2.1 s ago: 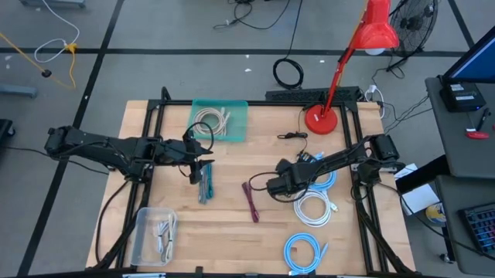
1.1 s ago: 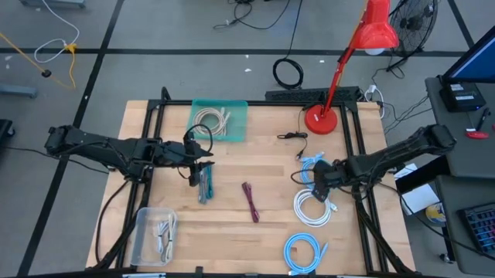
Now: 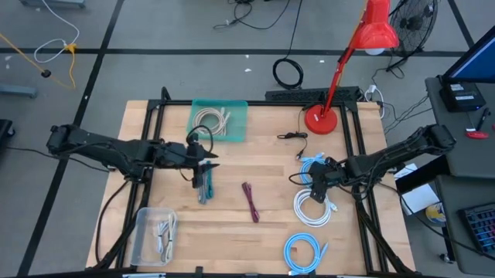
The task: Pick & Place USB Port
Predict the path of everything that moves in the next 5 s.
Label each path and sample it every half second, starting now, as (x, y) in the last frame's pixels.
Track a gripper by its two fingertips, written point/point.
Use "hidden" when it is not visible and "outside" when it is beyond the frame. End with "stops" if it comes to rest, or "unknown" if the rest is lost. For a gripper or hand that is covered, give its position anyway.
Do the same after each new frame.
light blue coiled cable: (317, 174) (316, 172) (317, 171) (298, 156) (284, 137) (257, 137) (249, 139) (249, 139) (249, 139) (248, 137) (235, 137)
robot's left gripper: (219, 157)/(220, 165) (215, 162)/(215, 171) (215, 162)/(215, 171) (214, 152)/(216, 159) (216, 150)/(216, 158) (226, 147)/(227, 154) (234, 148)/(236, 156) (229, 147)/(232, 162) (228, 140)/(232, 155) (238, 140)/(242, 154) (237, 141)/(240, 148)
robot's right gripper: (310, 187)/(314, 178) (313, 185)/(318, 176) (313, 181)/(314, 180) (288, 171)/(289, 171) (272, 146)/(273, 145) (244, 150)/(245, 149) (235, 153)/(235, 152) (237, 151)/(238, 150) (236, 150)/(237, 149) (234, 151)/(235, 149) (232, 158)/(234, 154)

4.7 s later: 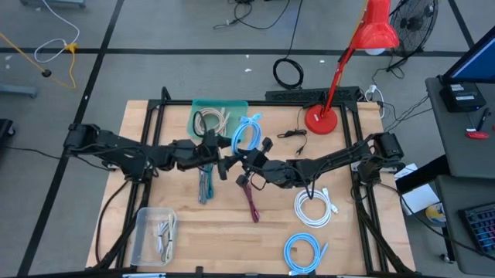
light blue coiled cable: (247, 137) (228, 138) (216, 156) (206, 179) (211, 184) (220, 185) (229, 186) (231, 187) (231, 188) (230, 174) (229, 160)
robot's left gripper: (240, 140)/(245, 154) (231, 143)/(232, 144) (209, 170)/(209, 172) (194, 186)/(194, 188) (203, 196)/(202, 198) (216, 192)/(215, 193) (221, 188)/(220, 190) (226, 186)/(225, 188) (219, 179)/(216, 187) (212, 145)/(215, 151) (218, 139)/(224, 151)
robot's right gripper: (235, 151)/(235, 150) (229, 171)/(231, 165) (233, 187)/(233, 180) (241, 189)/(241, 182) (257, 173)/(254, 163) (253, 194)/(246, 180) (250, 192)/(245, 177) (241, 191)/(237, 182) (238, 189)/(238, 187) (244, 163)/(244, 161) (241, 155)/(242, 154)

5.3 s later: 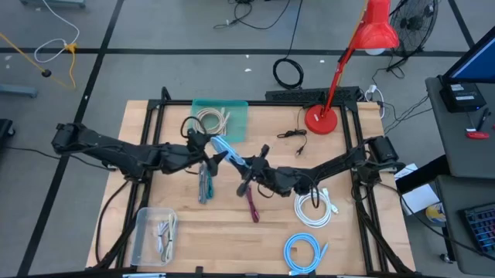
light blue coiled cable: (228, 152) (227, 154) (225, 154) (219, 143) (222, 128) (219, 116) (220, 117) (224, 120) stops
robot's left gripper: (219, 134)/(230, 150) (222, 136)/(227, 143) (225, 143)/(225, 143) (216, 140)/(216, 140) (211, 126)/(211, 126) (206, 118)/(206, 118) (206, 116)/(206, 116) (208, 124)/(209, 124) (212, 125)/(213, 125) (205, 122)/(212, 123) (201, 114)/(208, 116)
robot's right gripper: (230, 158)/(231, 157) (231, 160)/(232, 158) (229, 167)/(232, 162) (238, 153)/(250, 142) (241, 153)/(253, 141) (252, 158)/(265, 146) stops

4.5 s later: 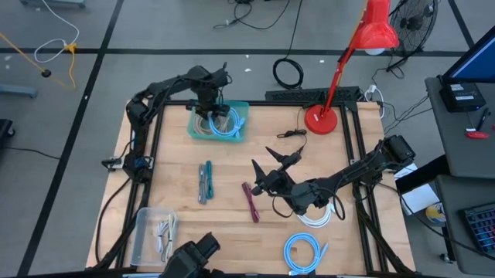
robot's left gripper: (205, 122)/(212, 123) (201, 114)/(208, 116) (198, 112)/(198, 112) (207, 123)/(207, 123) (207, 122)/(207, 122) (203, 119)/(203, 119) (197, 108)/(197, 108) (212, 161)/(212, 161) (221, 192)/(221, 192) stops
robot's right gripper: (253, 159)/(266, 148) (253, 159)/(266, 148) (253, 160)/(266, 148) (253, 160)/(266, 148) (253, 160)/(266, 148) (253, 160)/(266, 148) (253, 165)/(266, 153) (259, 183)/(271, 169) (270, 228)/(274, 209) (289, 244)/(290, 229) (301, 244)/(301, 229)

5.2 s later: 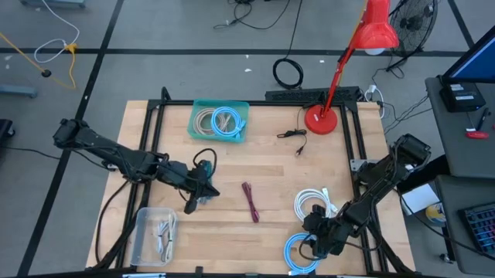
light blue coiled cable: (303, 253) (303, 253) (302, 253) (296, 248) (285, 235) (279, 225) (280, 216) (278, 201) (272, 200) (271, 202) (268, 198)
robot's left gripper: (220, 194)/(219, 195) (214, 206)/(214, 207) (214, 205)/(214, 206) (214, 205)/(214, 206) (216, 201)/(216, 201) (220, 200)/(220, 201) (243, 183)/(243, 183) (246, 175)/(246, 177) (256, 193)/(257, 196) (264, 196)/(264, 200) (262, 193)/(263, 195)
robot's right gripper: (303, 244)/(303, 230) (301, 248)/(302, 233) (301, 236)/(303, 226) (300, 229)/(301, 226) (289, 214)/(290, 212) (280, 210)/(281, 208) (280, 204)/(280, 202) (277, 185)/(277, 183) (272, 184)/(272, 183) stops

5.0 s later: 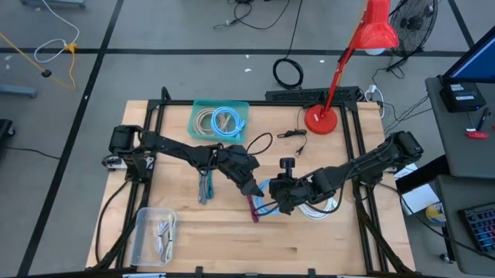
light blue coiled cable: (268, 198) (258, 183) (249, 170) (246, 164) (244, 157) (242, 154) (245, 160) stops
robot's left gripper: (262, 193)/(263, 195) (257, 201)/(257, 202) (227, 170)/(227, 172) (223, 178)/(223, 180) (231, 165)/(230, 167) (226, 158)/(225, 160) (235, 167)/(234, 169) (237, 167)/(237, 169) (235, 168)/(233, 175) (212, 147)/(213, 156) (220, 146)/(222, 153)
robot's right gripper: (271, 181)/(271, 180) (272, 187)/(273, 182) (274, 202)/(275, 194) (267, 170)/(265, 160) (268, 178)/(265, 163) (265, 173)/(265, 158) (265, 171)/(264, 156) (265, 168)/(264, 158) (264, 166)/(264, 163) stops

